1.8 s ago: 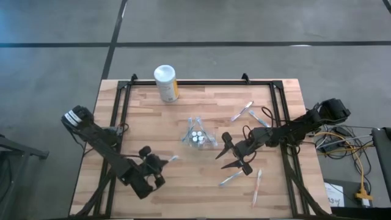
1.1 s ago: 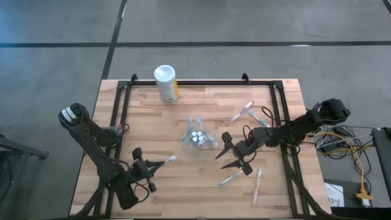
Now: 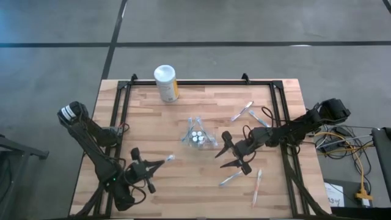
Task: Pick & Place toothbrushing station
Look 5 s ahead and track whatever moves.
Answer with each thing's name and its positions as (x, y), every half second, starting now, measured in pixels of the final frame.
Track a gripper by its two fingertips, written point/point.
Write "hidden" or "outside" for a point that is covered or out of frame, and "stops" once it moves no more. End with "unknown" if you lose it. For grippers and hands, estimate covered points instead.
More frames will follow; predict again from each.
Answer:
blue and white toothbrush: (161, 163) (159, 162) (168, 162) (188, 163) (201, 154) (209, 147) (212, 145) (213, 146) (207, 149) (204, 145) (202, 142)
robot's left gripper: (164, 161)/(164, 161) (164, 159)/(164, 159) (170, 161)/(170, 161) (189, 162)/(189, 162) (200, 153)/(200, 153) (208, 147)/(208, 147) (210, 146)/(210, 146) (205, 151)/(205, 153) (179, 163)/(180, 166) (173, 169)/(173, 169) (177, 152)/(177, 153)
robot's right gripper: (220, 167)/(215, 158) (220, 167)/(215, 158) (218, 164)/(214, 155) (217, 162)/(212, 153) (215, 157)/(210, 142) (211, 148)/(208, 132) (211, 147)/(209, 139) (211, 146)/(211, 146) (207, 148)/(207, 147) (201, 141)/(201, 141) (202, 142)/(201, 141)

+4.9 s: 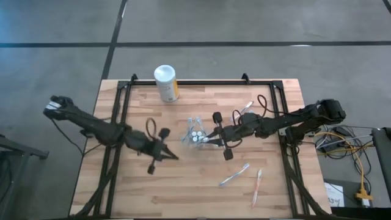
blue and white toothbrush: (202, 142) (201, 138) (200, 138) (188, 131) (184, 127) (184, 129) (185, 132) (185, 135) (183, 139) stops
robot's left gripper: (179, 159)/(179, 159) (165, 144)/(165, 144) (165, 143)/(165, 143) (165, 142)/(165, 142) (166, 142)/(166, 143) (166, 143)/(166, 143) (166, 141)/(166, 142) (166, 140)/(166, 141) (166, 140)/(166, 141) (165, 139)/(165, 139) (171, 149)/(171, 149)
robot's right gripper: (202, 142)/(201, 141) (201, 138)/(201, 138) (201, 140)/(201, 139) (189, 126)/(189, 125) (180, 125)/(180, 125) (186, 125)/(186, 124) (185, 129)/(185, 129) (188, 136)/(188, 132) (190, 137)/(191, 128) (205, 127)/(206, 117) (230, 123)/(230, 122)

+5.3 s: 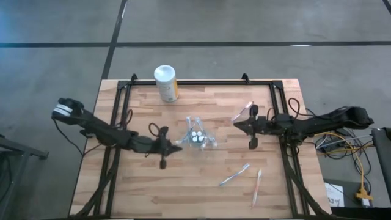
blue and white toothbrush: (183, 139) (182, 134) (182, 129) stops
robot's left gripper: (182, 149)/(182, 149) (185, 125)/(185, 125) (187, 130)/(187, 130) (169, 138)/(169, 138) (166, 143)/(166, 143) (164, 149)/(164, 149) (162, 141)/(162, 141) stops
robot's right gripper: (233, 124)/(233, 124) (234, 125)/(234, 125) (234, 125)/(234, 125) (233, 127)/(233, 127) (233, 127)/(233, 127) (233, 128)/(233, 128) (230, 130)/(230, 130) (233, 143)/(233, 143) (243, 131)/(243, 131) (244, 113)/(244, 113) (241, 115)/(239, 109)

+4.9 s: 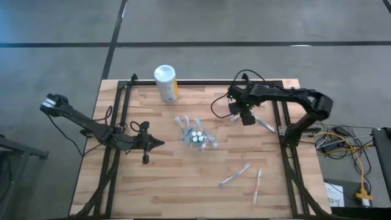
purple and white toothbrush: (243, 111) (241, 110) (240, 110) (233, 105) (221, 106) (212, 116) (209, 129) (206, 142) (205, 142) (205, 134) (205, 130)
robot's left gripper: (164, 143)/(164, 143) (164, 143)/(164, 143) (164, 142)/(164, 142) (164, 142)/(164, 142) (164, 142)/(164, 142) (164, 137)/(164, 138) stops
robot's right gripper: (240, 114)/(239, 109) (242, 116)/(240, 111) (236, 112)/(236, 111) (225, 101)/(225, 101) (218, 100)/(218, 100) (209, 124)/(209, 124) (212, 163)/(211, 162) (202, 164)/(202, 163) (203, 138)/(203, 138) (204, 129)/(204, 129) (208, 129)/(208, 129)

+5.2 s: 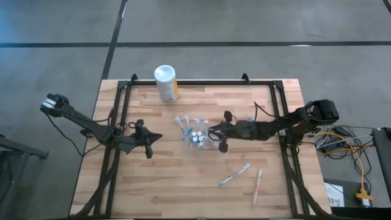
blue and white toothbrush: (262, 125) hidden (262, 125) (262, 125) (262, 125) (262, 125) (262, 125) (251, 118) (228, 122) (211, 134) (198, 143)
robot's left gripper: (162, 135)/(162, 135) (162, 135)/(162, 135) (162, 135)/(162, 135) (163, 135)/(163, 135) (163, 135)/(163, 135) (163, 138)/(163, 138) (162, 138)/(162, 138) (163, 139)/(163, 139) (167, 136)/(167, 136) (179, 134)/(180, 142) (192, 131)/(195, 145)
robot's right gripper: (208, 131)/(209, 128) (210, 128)/(212, 121) (226, 122)/(227, 117) (234, 125)/(235, 123) (250, 124)/(253, 121) (256, 124)/(260, 119) (256, 128)/(258, 125) (245, 114)/(245, 114) (225, 117)/(225, 117) (211, 133)/(211, 133) (198, 142)/(198, 142)

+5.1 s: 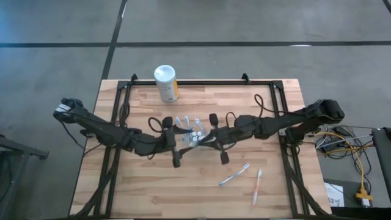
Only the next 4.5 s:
blue and white toothbrush: (196, 144) (193, 144) (192, 146) (187, 148) (175, 146) (177, 130) stops
robot's left gripper: (193, 131)/(196, 145) (193, 135)/(195, 150) (196, 138)/(197, 148) (195, 145)/(195, 146) (180, 143)/(180, 144) (180, 128)/(180, 129) (185, 131)/(186, 131) (187, 133)/(187, 133) (184, 131)/(187, 135) (176, 130)/(177, 138)
robot's right gripper: (197, 144)/(197, 144) (192, 146)/(192, 146) (193, 147)/(193, 147) (196, 147)/(196, 147) (224, 139)/(224, 138) (232, 144)/(232, 144) (236, 143)/(236, 143) stops

